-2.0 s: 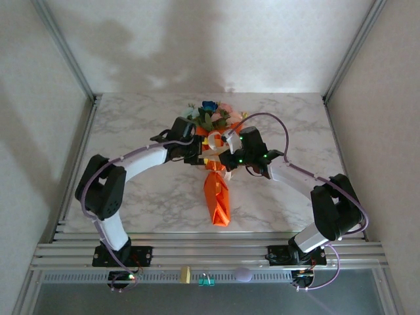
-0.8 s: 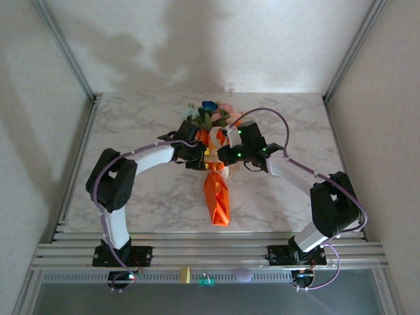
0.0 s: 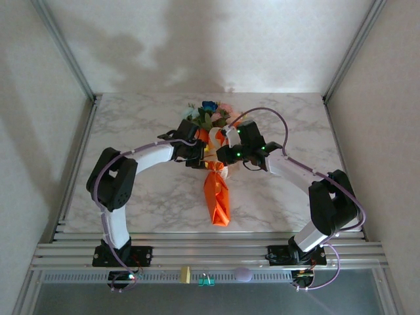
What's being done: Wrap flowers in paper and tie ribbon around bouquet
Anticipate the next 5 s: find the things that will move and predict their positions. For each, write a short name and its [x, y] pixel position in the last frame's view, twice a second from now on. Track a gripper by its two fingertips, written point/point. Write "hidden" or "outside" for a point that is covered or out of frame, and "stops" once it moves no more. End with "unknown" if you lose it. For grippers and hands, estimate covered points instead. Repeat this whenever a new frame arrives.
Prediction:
robot's left gripper: [207, 164]/[208, 152] [207, 161]/[207, 155] [206, 159]/[206, 158] [205, 160]/[205, 160] [212, 158]/[212, 158] [212, 161]/[212, 161] [213, 159]/[213, 159] [214, 161]/[214, 161] [213, 160]/[213, 160] [212, 162]/[212, 162] [214, 158]/[214, 158]
robot's right gripper: [217, 155]/[217, 155] [216, 153]/[217, 153] [216, 153]/[216, 153] [215, 152]/[215, 152] [214, 155]/[214, 156] [211, 151]/[214, 152] [211, 151]/[222, 152] [211, 162]/[222, 154] [214, 169]/[221, 156] [216, 161]/[221, 150] [214, 168]/[222, 154]

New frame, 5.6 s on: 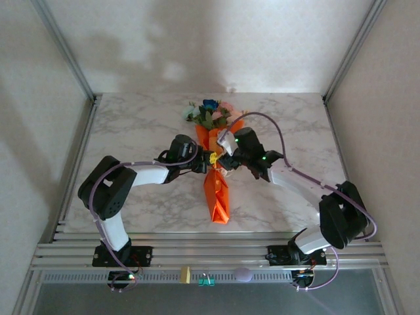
robot's left gripper: [216, 157]/[216, 157] [217, 157]/[217, 157] [217, 157]/[217, 157] [217, 158]/[217, 157] [216, 157]/[216, 157] [216, 157]/[216, 157] [216, 158]/[216, 158] [215, 158]/[215, 158] [215, 157]/[215, 157] [215, 157]/[215, 157] [212, 165]/[213, 150]
robot's right gripper: [220, 158]/[232, 145] [226, 153]/[241, 146] [221, 151]/[235, 148] [218, 158]/[228, 155] [216, 165]/[226, 156] [219, 169]/[228, 155] [216, 167]/[225, 152] [216, 164]/[222, 153] [217, 160]/[221, 154] [218, 159]/[219, 159] [219, 160]/[219, 160]

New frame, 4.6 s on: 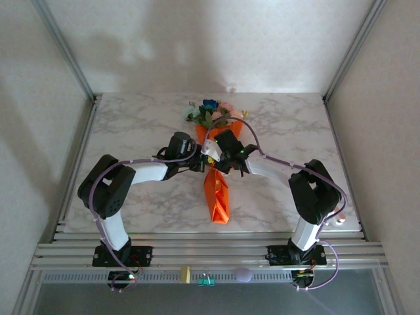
robot's left gripper: [215, 156]/[215, 156] [212, 165]/[213, 148] [210, 168]/[214, 150] [209, 168]/[214, 154] [209, 168]/[212, 162] [212, 169]/[213, 167] [204, 165]/[210, 153] [198, 143]/[202, 136] [211, 142]/[211, 142] [213, 148]/[213, 148] [212, 151]/[212, 151]
robot's right gripper: [218, 159]/[219, 159] [219, 162]/[219, 161] [216, 167]/[216, 167] [215, 170]/[215, 170] stops

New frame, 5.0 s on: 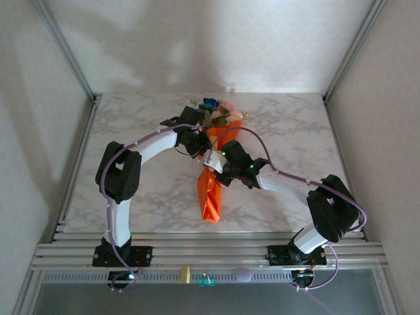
robot's left gripper: [212, 151]/[212, 151] [214, 157]/[214, 157] [206, 161]/[212, 156] [190, 149]/[194, 144] [203, 164]/[204, 164] [207, 166]/[209, 162] [207, 158]/[209, 154] [204, 156]/[207, 153] [201, 158]/[206, 155] [203, 158]/[207, 155] [206, 156]/[206, 156]
robot's right gripper: [215, 170]/[215, 170] [213, 168]/[214, 168] [211, 163]/[212, 163] [213, 158]/[213, 158] [213, 155]/[214, 155] [214, 158]/[214, 158] stops

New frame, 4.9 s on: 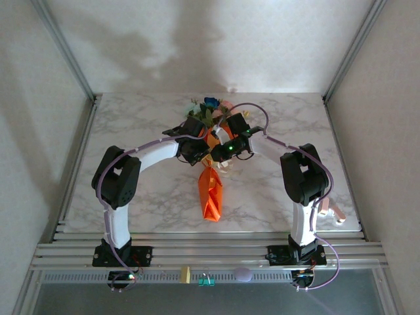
robot's left gripper: [206, 155]/[206, 155] [206, 157]/[206, 157] [207, 163]/[207, 163] [205, 166]/[205, 166] [197, 172]/[200, 164] [192, 172]/[194, 166] [202, 172]/[205, 166] [204, 168]/[207, 163] [205, 164]/[205, 163] [205, 166]/[207, 160] [207, 165]/[209, 159]

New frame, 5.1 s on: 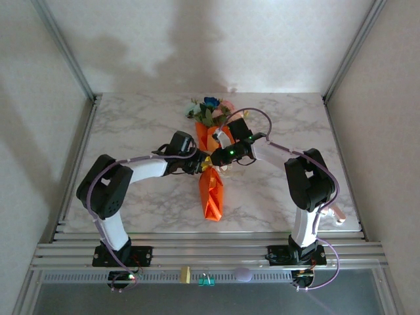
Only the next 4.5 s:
robot's left gripper: [207, 165]/[209, 160] [209, 162]/[209, 162] [205, 167]/[205, 167] [204, 169]/[204, 169] [204, 169]/[204, 169] [203, 169]/[203, 169] [203, 169]/[203, 169] [203, 169]/[203, 169] [201, 168]/[201, 168] [194, 173]/[194, 173]
robot's right gripper: [211, 162]/[211, 162] [211, 162]/[211, 162] [208, 165]/[212, 163] [213, 157]/[222, 156] [231, 167]/[238, 170] [229, 157]/[236, 166] [229, 159]/[231, 170] [225, 165]/[226, 170] [230, 165]/[230, 165] [233, 165]/[233, 166]

